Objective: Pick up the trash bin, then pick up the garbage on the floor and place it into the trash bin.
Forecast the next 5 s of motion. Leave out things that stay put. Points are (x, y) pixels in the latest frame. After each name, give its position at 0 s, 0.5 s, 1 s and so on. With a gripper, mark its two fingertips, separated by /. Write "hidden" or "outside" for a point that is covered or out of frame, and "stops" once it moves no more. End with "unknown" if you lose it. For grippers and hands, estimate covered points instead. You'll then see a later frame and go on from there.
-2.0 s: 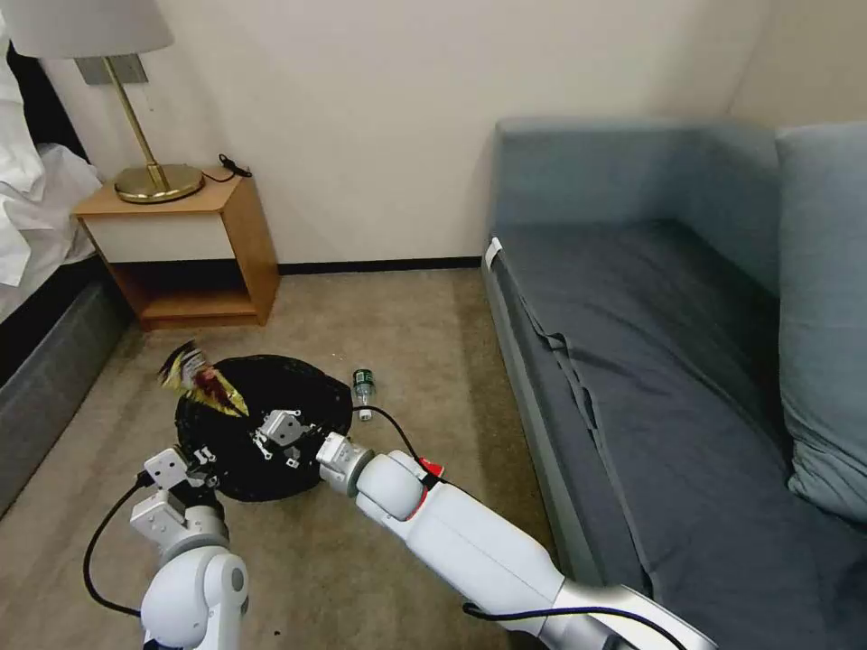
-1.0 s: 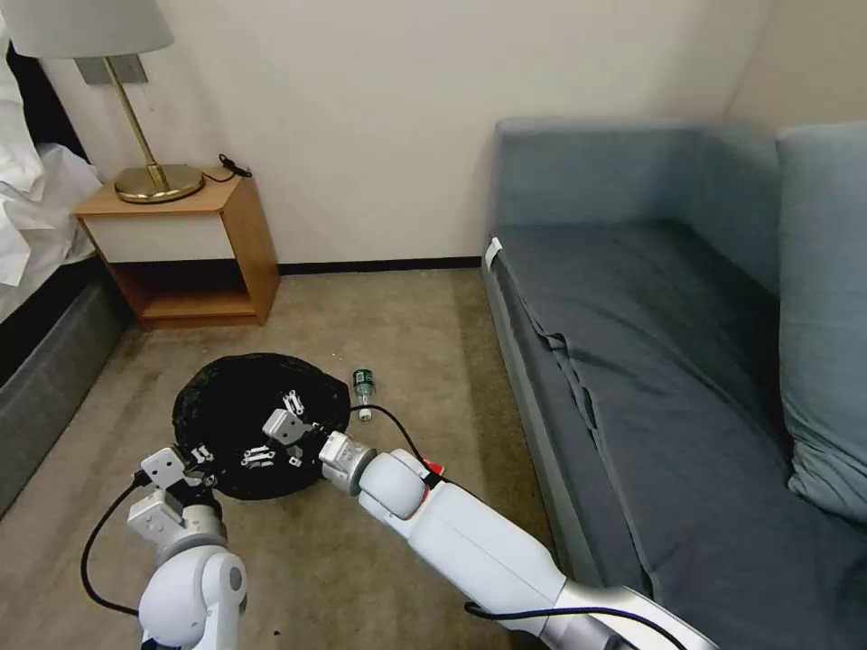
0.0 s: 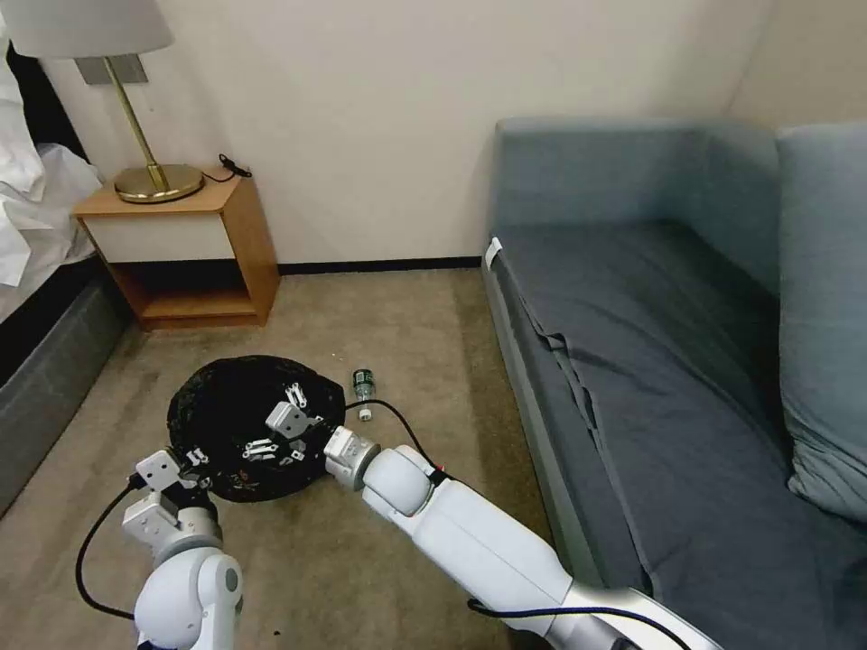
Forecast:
robot's right gripper: (264, 385)/(228, 433) (278, 363)/(237, 411) (332, 331)/(289, 373) (379, 339)/(336, 376) (400, 362)/(358, 395) (408, 377)/(367, 409) (409, 394)/(370, 423) (424, 405)/(384, 428) (424, 419)/(383, 440) (420, 432)/(380, 450) (415, 443)/(374, 458)

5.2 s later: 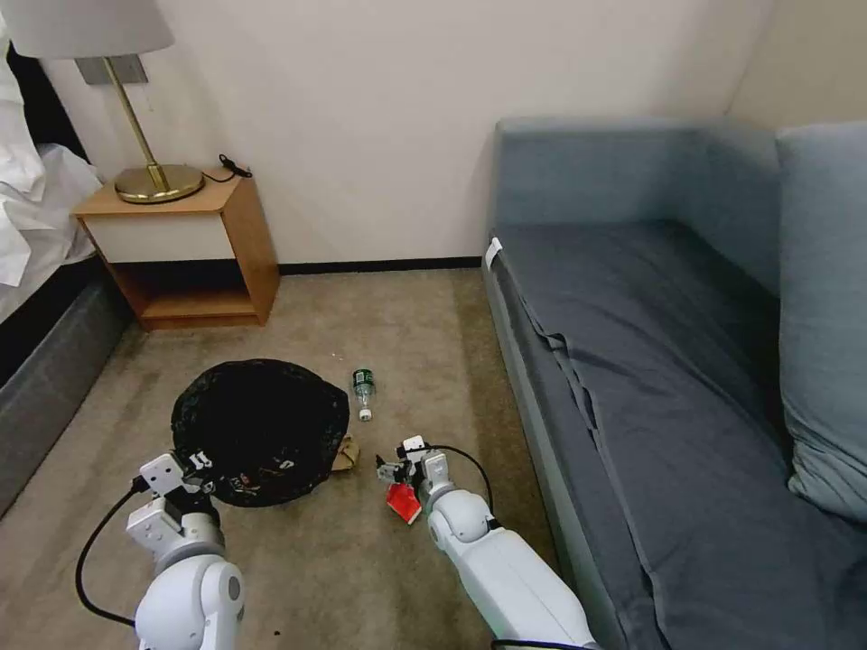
robot's right gripper: (418, 444)/(377, 458) (421, 451)/(380, 464) (424, 458)/(383, 471) (424, 461)/(384, 474) (428, 465)/(389, 479) (426, 471)/(387, 486) (425, 473)/(386, 489) (421, 473)/(383, 491) (420, 472)/(382, 491) (410, 476)/(390, 486) (402, 483)/(402, 483)

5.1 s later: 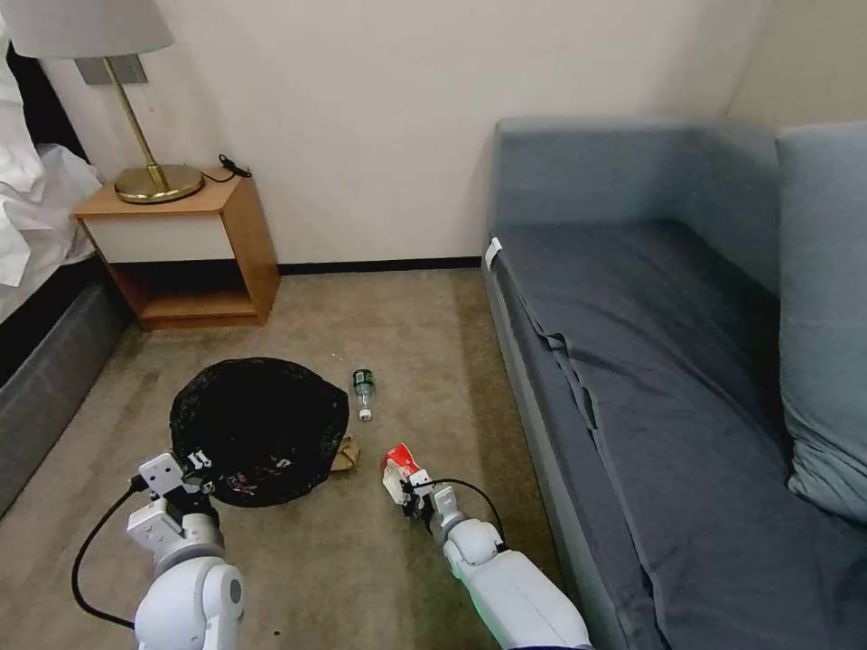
red and white paper wrapper: (402, 475) (404, 472) (404, 467) (401, 463) (395, 452) (389, 430) (389, 406) (385, 382) (363, 359) (327, 347) (295, 351)
robot's right gripper: (402, 483)/(402, 483) (402, 483)/(402, 483) (405, 475)/(405, 475) (404, 476)/(403, 476) (397, 458)/(397, 458) (389, 442)/(388, 442) (392, 416)/(392, 416) (391, 397)/(391, 397) (369, 368)/(369, 368) (330, 354)/(330, 354) (294, 366)/(294, 366)

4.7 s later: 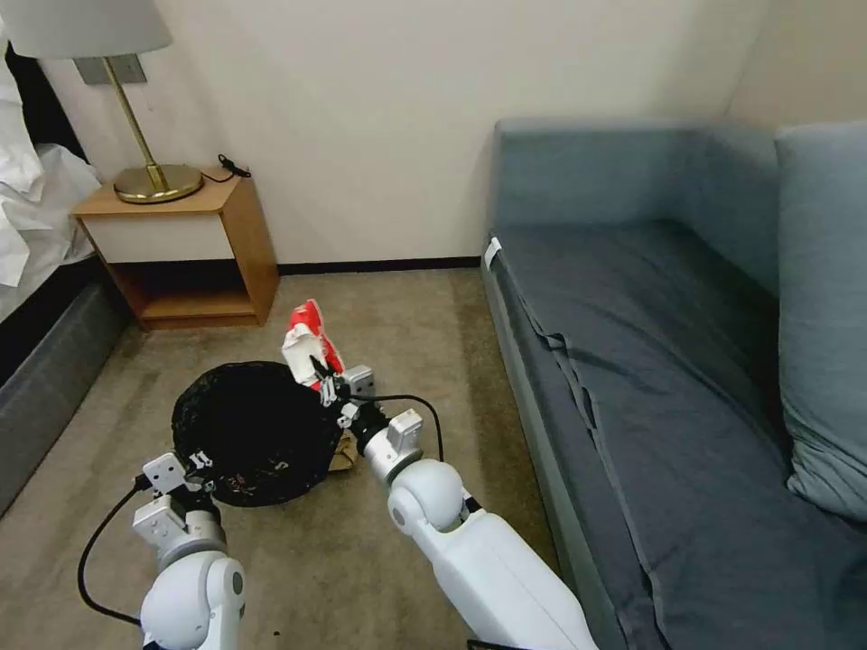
red and white paper wrapper: (312, 345) (283, 355) (264, 377) (254, 396) (250, 408) (248, 412) (261, 437) (267, 469) (267, 469) (270, 467) (275, 467)
robot's right gripper: (313, 360)/(313, 360) (285, 371)/(285, 371) (262, 390)/(262, 391) (257, 412)/(256, 412) (249, 424)/(249, 424) (248, 432)/(247, 432) (253, 429)/(243, 436) (270, 421)/(228, 449) (274, 416)/(224, 450) (287, 409)/(229, 445) (330, 385)/(272, 412)

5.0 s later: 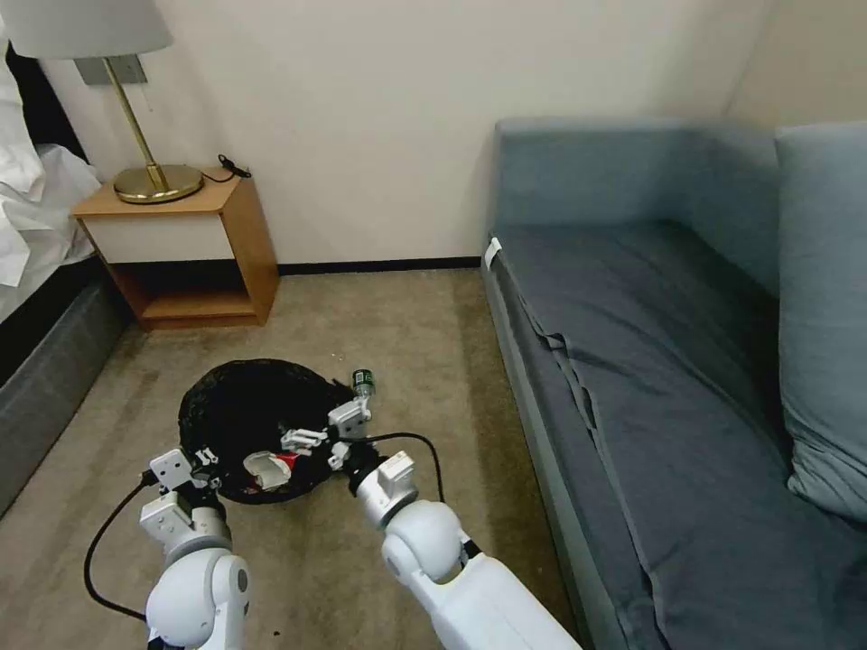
trash bin with black liner: (264, 431) (266, 424) (269, 418) (279, 416) (279, 419) (278, 417) (277, 415) (273, 419) (267, 421) (262, 420) (256, 420)
yellow and brown snack wrapper: (263, 481) (266, 473) (268, 466) (275, 464) (275, 466) (273, 464) (271, 464) (268, 467) (264, 470) (259, 469) (254, 468)
red and white paper wrapper: (275, 467) (278, 458) (281, 452) (288, 450) (289, 453) (287, 450) (286, 451) (282, 453) (277, 455) (273, 454) (269, 453)
robot's left gripper: (193, 441)/(196, 440) (194, 433)/(197, 431) (200, 425)/(202, 424) (209, 421)/(211, 420) (208, 424)/(211, 423) (206, 420)/(209, 419) (205, 420)/(207, 419) (200, 421)/(203, 420) (195, 425)/(198, 424) (194, 426)/(196, 425) (182, 429)/(185, 427)
robot's right gripper: (330, 385)/(272, 412) (380, 368)/(324, 390) (421, 357)/(366, 375) (437, 359)/(381, 376) (433, 361)/(377, 378) (431, 361)/(375, 379) (430, 361)/(375, 381) (423, 358)/(369, 380) (419, 365)/(366, 389) (420, 367)/(368, 391) (413, 373)/(359, 399)

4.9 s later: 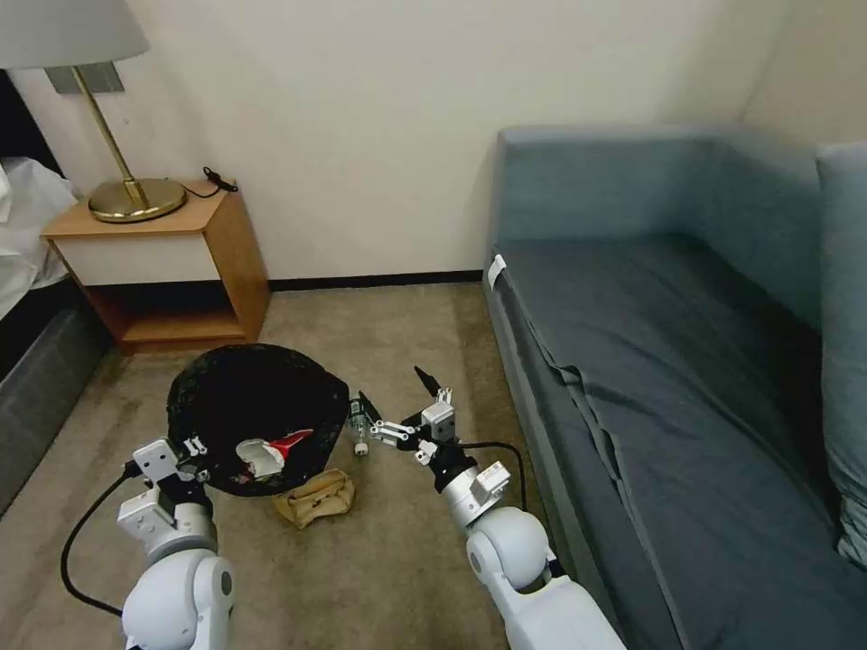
trash bin with black liner: (257, 420) (252, 418) (252, 417) (251, 418) (252, 417) (251, 417) (250, 417) (249, 417) (249, 417) (246, 417) (230, 415)
yellow and brown snack wrapper: (255, 469) (251, 467) (251, 466) (251, 467) (251, 466) (251, 466) (250, 466) (249, 466) (249, 466) (246, 467) (233, 466)
red and white paper wrapper: (270, 454) (267, 452) (267, 451) (266, 452) (267, 451) (266, 451) (265, 451) (264, 451) (264, 451) (261, 451) (248, 449)
robot's left gripper: (183, 428)/(185, 426) (177, 427)/(179, 426) (178, 426)/(180, 424) (177, 427)/(179, 425) (178, 425)/(180, 424) (176, 426)/(179, 425) (175, 427)/(178, 426) (174, 426)/(177, 424) (174, 425)/(177, 424) (172, 426)/(174, 425) (151, 425)/(153, 424)
robot's right gripper: (414, 372)/(360, 397) (414, 374)/(360, 399) (414, 374)/(360, 399) (411, 375)/(357, 401) (410, 374)/(357, 399) (410, 373)/(356, 398) (410, 372)/(355, 397) (407, 372)/(352, 398) (405, 369)/(350, 396) (388, 368)/(335, 399) (379, 387)/(335, 426)

